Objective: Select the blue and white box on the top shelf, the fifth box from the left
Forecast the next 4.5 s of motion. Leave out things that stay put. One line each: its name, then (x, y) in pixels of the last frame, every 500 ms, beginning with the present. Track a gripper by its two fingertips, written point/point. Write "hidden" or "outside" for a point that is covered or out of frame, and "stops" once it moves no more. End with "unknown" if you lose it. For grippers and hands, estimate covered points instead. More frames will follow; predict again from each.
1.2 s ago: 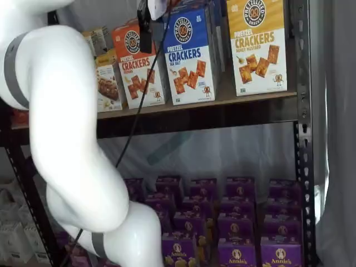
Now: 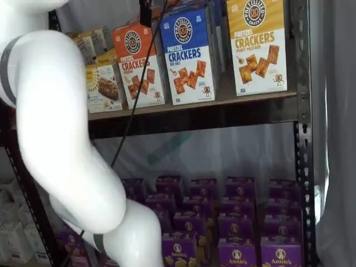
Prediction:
blue and white pretzel crackers box: (190, 56) (190, 56) (189, 56) (188, 57) (188, 58) (187, 58) (187, 58) (186, 58) (183, 59) (180, 59)
robot gripper: (146, 26)/(156, 17) (157, 23)/(166, 16) (170, 29)/(177, 23) (174, 36)/(180, 29) (174, 39)/(179, 33) (174, 40)/(179, 35) (174, 41)/(179, 35) (173, 41)/(179, 36) (170, 41)/(176, 35) (167, 40)/(173, 35)

